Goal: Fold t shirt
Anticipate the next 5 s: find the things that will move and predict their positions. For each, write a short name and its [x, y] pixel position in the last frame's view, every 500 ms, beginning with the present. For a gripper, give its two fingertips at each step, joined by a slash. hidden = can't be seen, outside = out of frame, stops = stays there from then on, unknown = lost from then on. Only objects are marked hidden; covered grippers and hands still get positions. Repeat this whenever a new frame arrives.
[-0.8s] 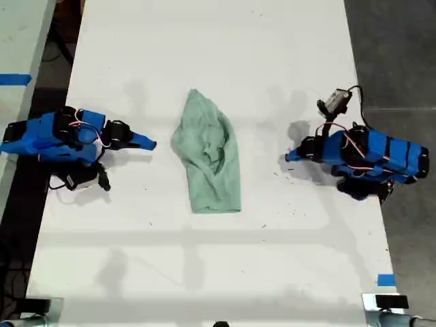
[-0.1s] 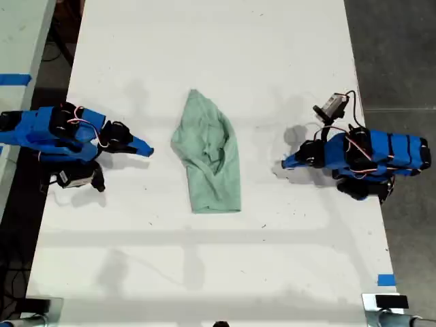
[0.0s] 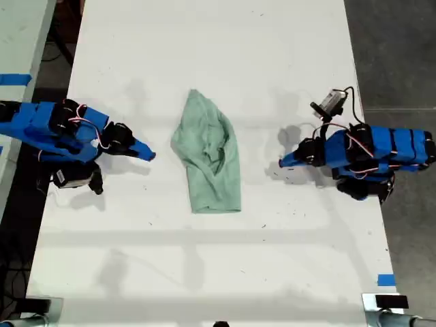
green t-shirt: [209, 155] [209, 155] [209, 155] [208, 155] [208, 155] [208, 155] [206, 154] [205, 148] [206, 129] [206, 123] [206, 123]
robot's left gripper: [153, 158]/[153, 158] [190, 199]/[197, 199] [194, 206]/[202, 207] [197, 207]/[198, 207] [197, 207]/[198, 207] [197, 206]/[197, 207] [197, 206]/[198, 206] [192, 194]/[192, 194] [192, 115]/[192, 114] [182, 94]/[195, 88] [163, 85]/[163, 85]
robot's right gripper: [281, 163]/[281, 163] [255, 177]/[255, 177] [243, 186]/[250, 186] [238, 192]/[247, 191] [238, 192]/[249, 192] [235, 201]/[244, 201] [231, 204]/[232, 204] [218, 181]/[219, 181] [213, 108]/[215, 109] [237, 93]/[260, 108] [247, 109]/[251, 110]

